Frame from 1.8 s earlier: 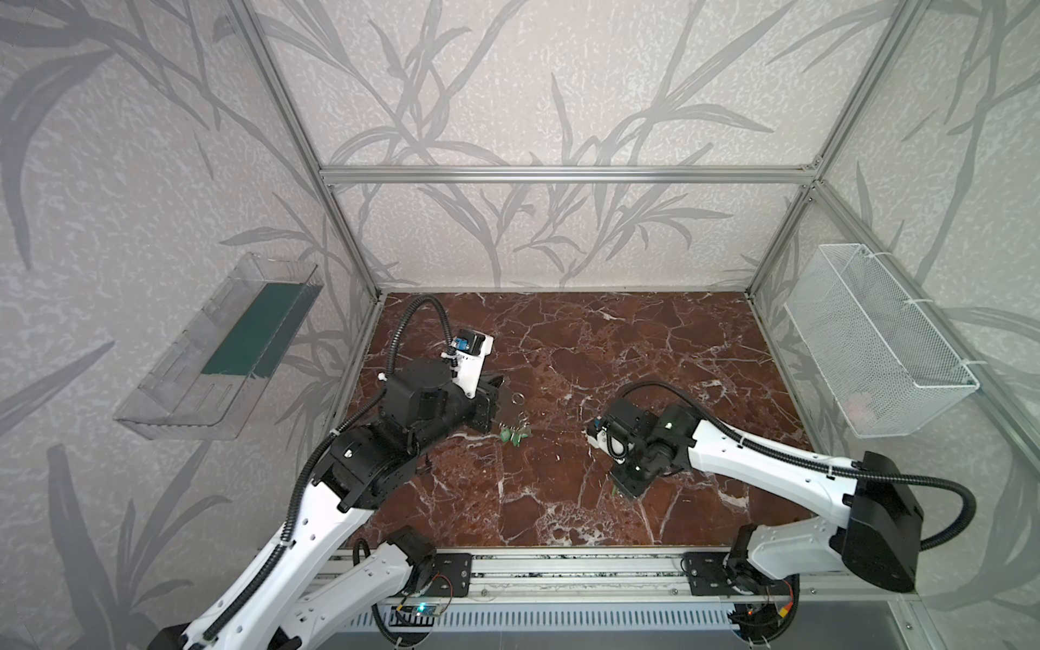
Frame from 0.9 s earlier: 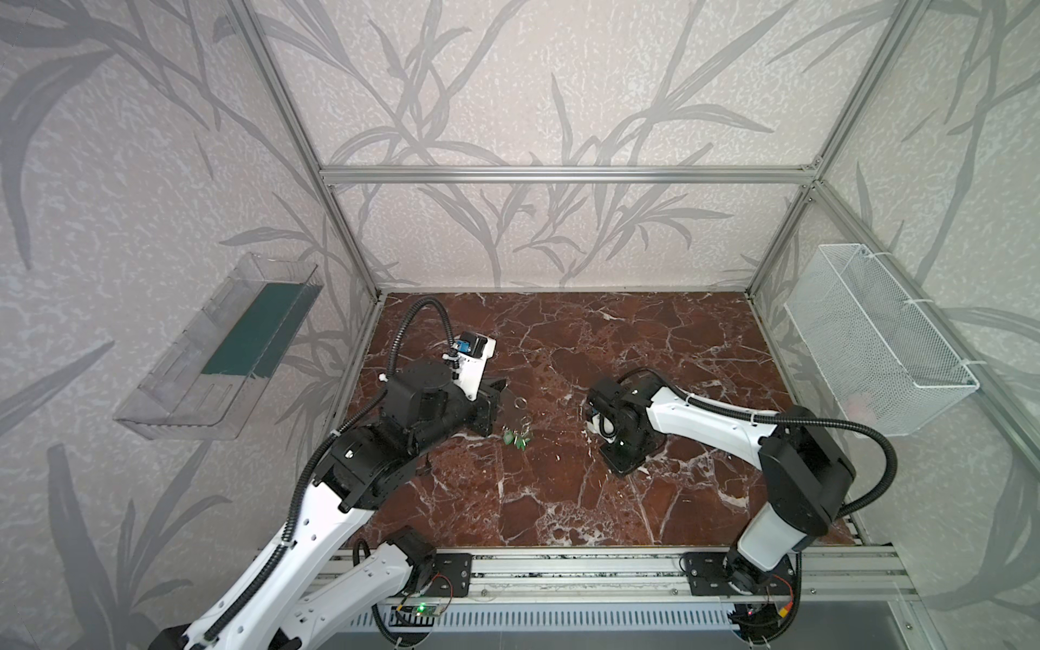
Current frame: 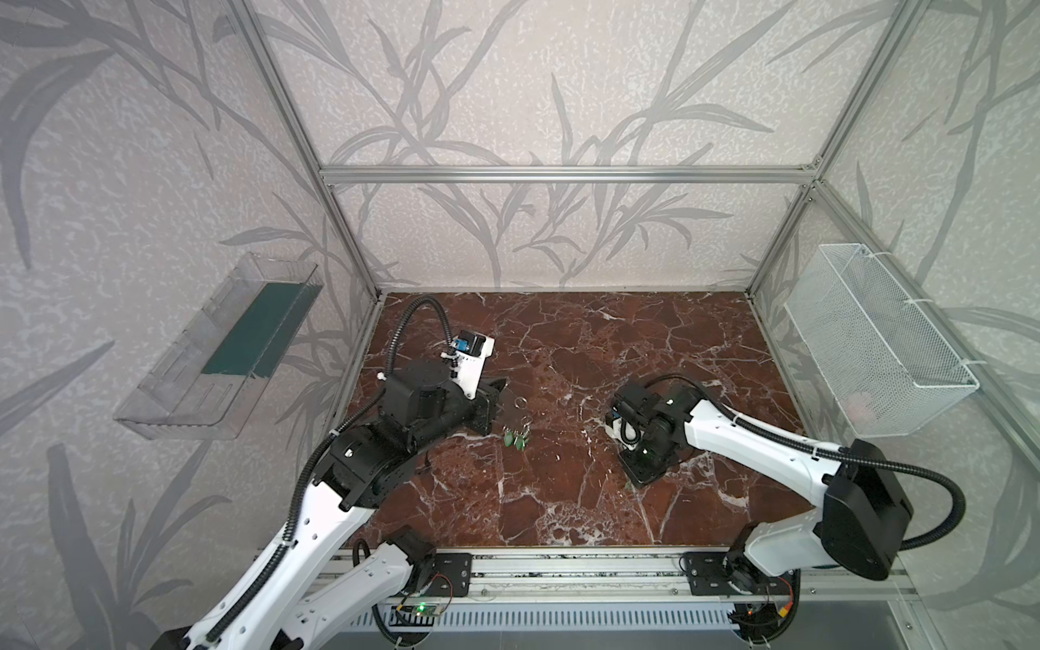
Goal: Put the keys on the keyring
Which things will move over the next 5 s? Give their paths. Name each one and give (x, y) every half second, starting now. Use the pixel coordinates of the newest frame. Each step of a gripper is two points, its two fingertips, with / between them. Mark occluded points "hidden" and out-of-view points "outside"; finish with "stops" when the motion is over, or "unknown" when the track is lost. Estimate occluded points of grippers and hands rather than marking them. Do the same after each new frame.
large keyring with green-tagged keys: (515, 421) (515, 421) (515, 422) (517, 421) (517, 421) (516, 422) (516, 422) (517, 422) (525, 427) (538, 433) (536, 431)
robot's left gripper: (505, 380)/(506, 380) (507, 380)/(507, 380) (508, 381)/(508, 381) (509, 382)/(509, 382) (508, 381)/(508, 381) (508, 382)/(508, 382) (509, 382)/(509, 382) (509, 382)/(509, 382) (520, 388)/(520, 388) (529, 393)/(530, 393) (530, 393)/(530, 393)
robot's right gripper: (633, 482)/(633, 482) (629, 477)/(629, 477) (622, 463)/(622, 463) (618, 459)/(618, 459) (612, 452)/(623, 447) (607, 455)/(617, 449) (608, 460)/(615, 454) (611, 457)/(612, 457) (610, 450)/(610, 450) (614, 444)/(614, 444) (613, 438)/(616, 437)

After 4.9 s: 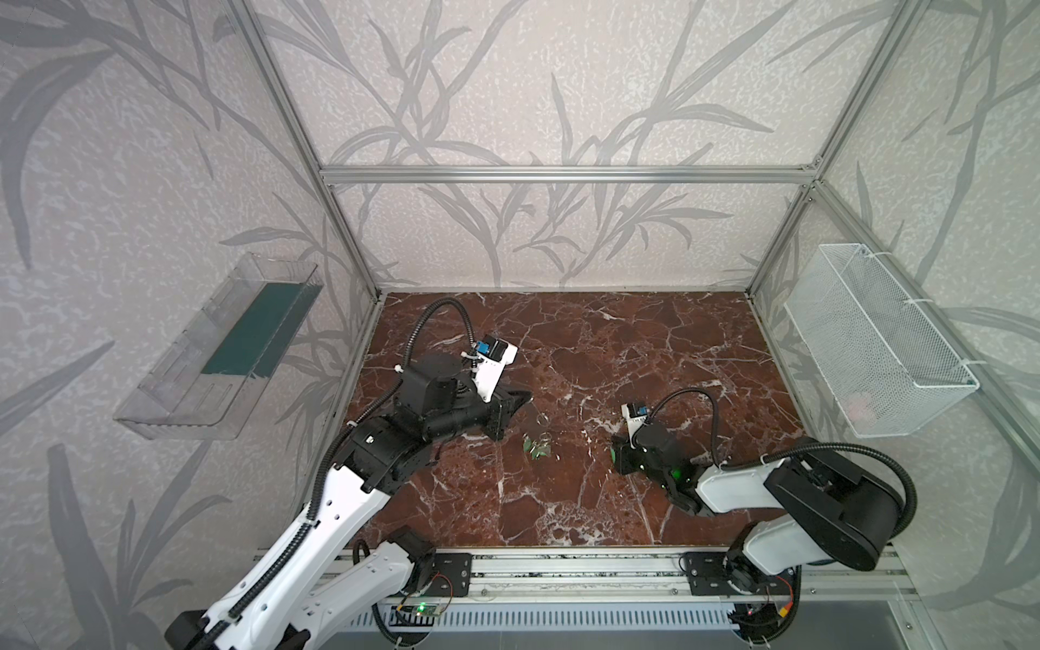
robot's right gripper: (614, 437)/(614, 437) (608, 417)/(623, 413) (597, 423)/(611, 416) (597, 436)/(610, 428) (605, 441)/(615, 434) (608, 441)/(613, 437) (609, 442)/(610, 442) (617, 446)/(617, 446) (617, 437)/(617, 437) (613, 433)/(620, 431) (613, 407)/(627, 404)

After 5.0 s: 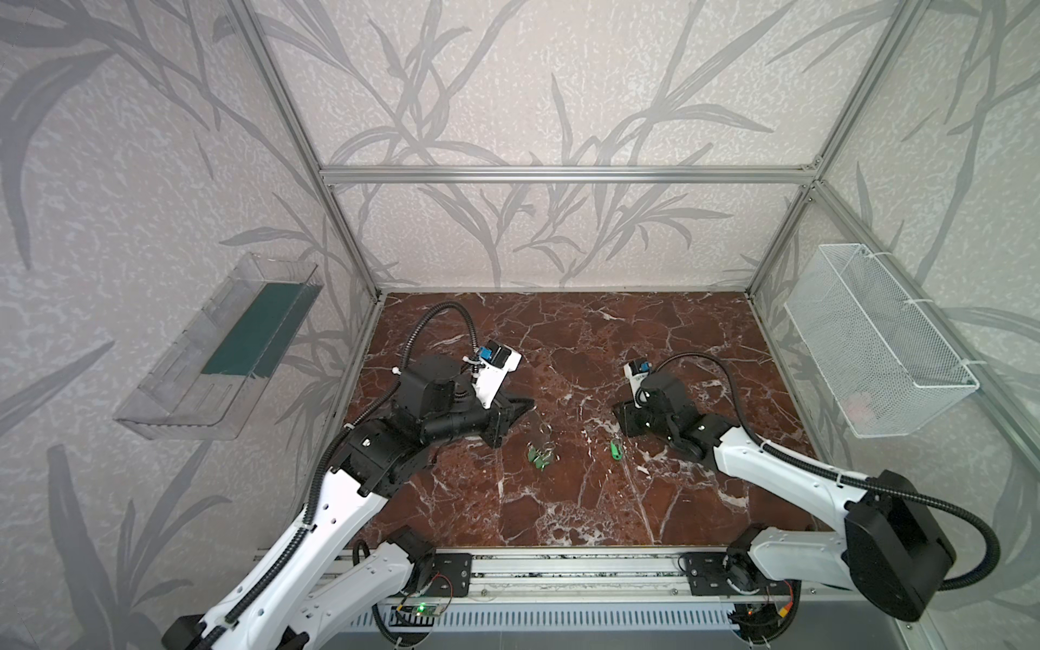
large keyring with green-tagged keys: (540, 439) (538, 440) (543, 431) (555, 428) (553, 429) (552, 427) (558, 436) (550, 439) (561, 428) (558, 438) (544, 434)
robot's left gripper: (533, 401)/(533, 401) (532, 400)/(532, 400) (539, 393)/(539, 393) (550, 387)/(551, 387) (551, 389)/(551, 389) (551, 389)/(551, 389) (545, 390)/(549, 395) (550, 386)/(554, 391) (554, 392)/(558, 396) (556, 394)/(556, 394) (545, 394)/(545, 394)
robot's right gripper: (614, 407)/(628, 404) (605, 420)/(618, 416) (578, 393)/(585, 385) (562, 391)/(563, 387) (552, 390)/(553, 388) (551, 392)/(551, 392) (560, 390)/(560, 390) (560, 393)/(560, 393) (560, 390)/(560, 390) (559, 390)/(559, 390) (582, 381)/(583, 372)

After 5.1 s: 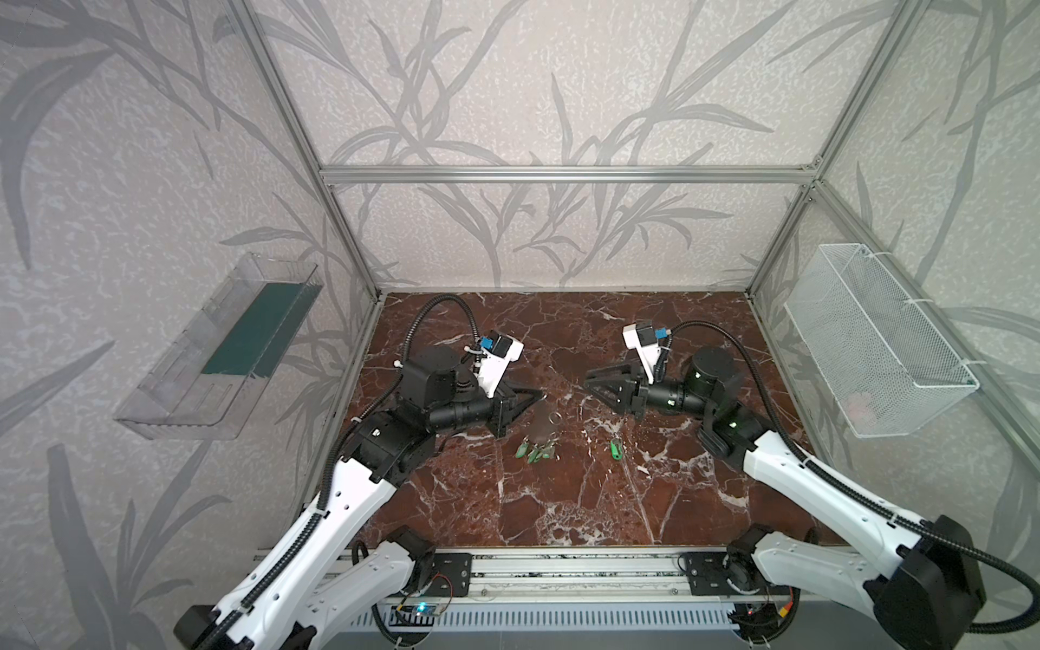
key with green tag: (614, 448) (614, 448) (614, 448) (614, 448) (614, 448) (614, 447) (613, 444) (608, 419) (587, 406) (567, 407) (557, 408)
robot's right gripper: (584, 383)/(587, 375) (602, 408)/(612, 403) (611, 429)/(622, 426) (609, 434)/(617, 433) (612, 437)/(614, 437) (612, 437)/(614, 437) (612, 435)/(612, 435) (609, 404)/(609, 404) (588, 399)/(588, 399) (564, 403)/(564, 403) (560, 400)/(560, 400)

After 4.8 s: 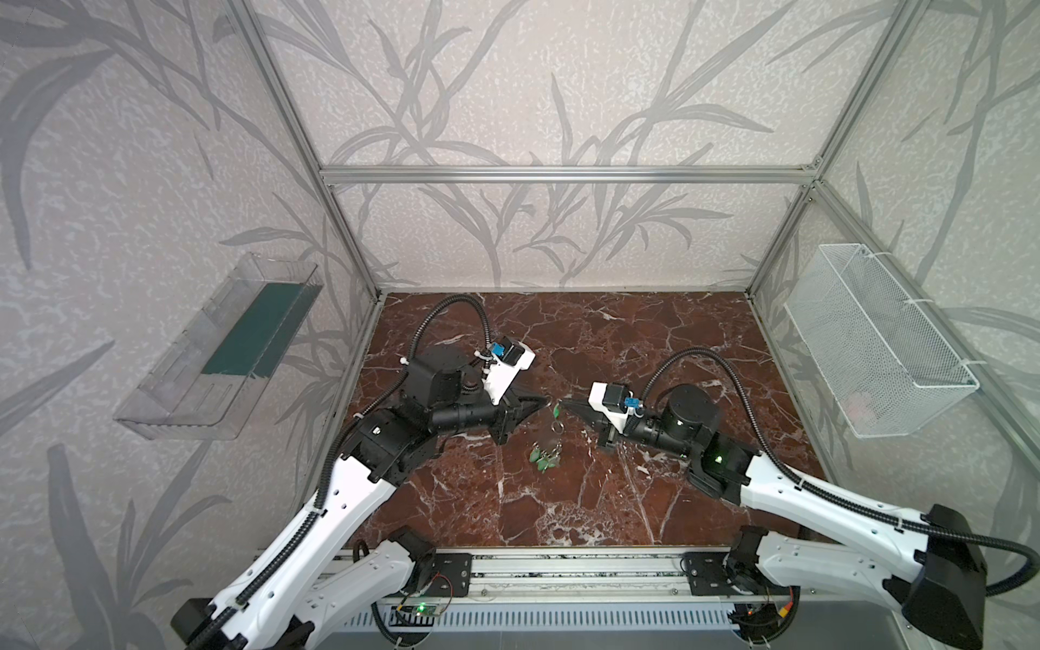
large keyring with green-tagged keys: (546, 437) (548, 437) (550, 437) (552, 436) (554, 436) (546, 442) (551, 427) (556, 428) (556, 432) (560, 424) (574, 424)
robot's right gripper: (561, 402)/(561, 402) (558, 402)/(558, 401) (558, 399)/(558, 399) (557, 401)/(557, 400) (557, 402)/(557, 402) (554, 410)/(554, 410) (566, 406)/(573, 391) (564, 400)/(569, 388) (563, 389)/(567, 379) (560, 384)/(560, 384) (576, 382)/(576, 382)

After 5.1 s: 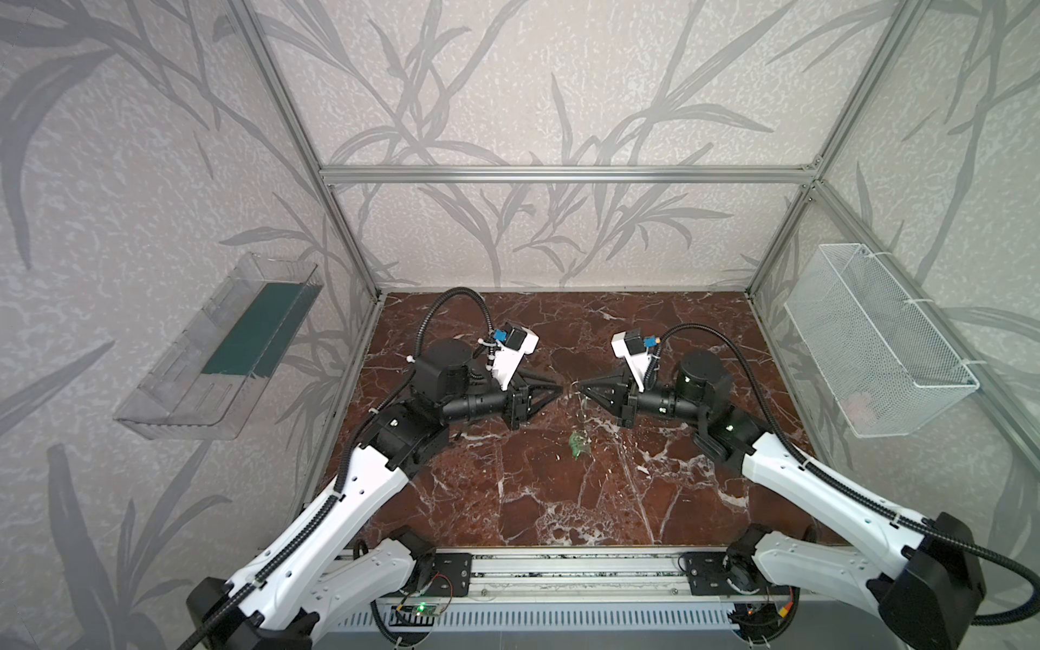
large keyring with green-tagged keys: (577, 424) (567, 444) (580, 426) (565, 455) (561, 450) (570, 445) (557, 445) (559, 430) stops
key with green tag: (572, 393) (572, 407) (570, 411) (569, 414) (567, 417) (567, 418) (564, 409) (565, 400) stops
robot's left gripper: (557, 383)/(562, 389) (556, 395)/(561, 401) (555, 398)/(560, 404) (557, 400)/(562, 406) (560, 402)/(564, 408) (563, 407)/(564, 408) (560, 401)/(560, 402) (554, 393)/(554, 393) (555, 393)/(555, 394) (555, 390)/(555, 390) (555, 384)/(555, 384)
robot's right gripper: (578, 386)/(578, 386) (577, 399)/(577, 399) (572, 401)/(572, 401) (571, 405)/(571, 405) (566, 406)/(567, 406) (566, 409)/(566, 408) (566, 407)/(569, 394) (579, 399)/(586, 382) (568, 398)/(571, 387) (566, 396)/(566, 396) (564, 408)/(566, 403)

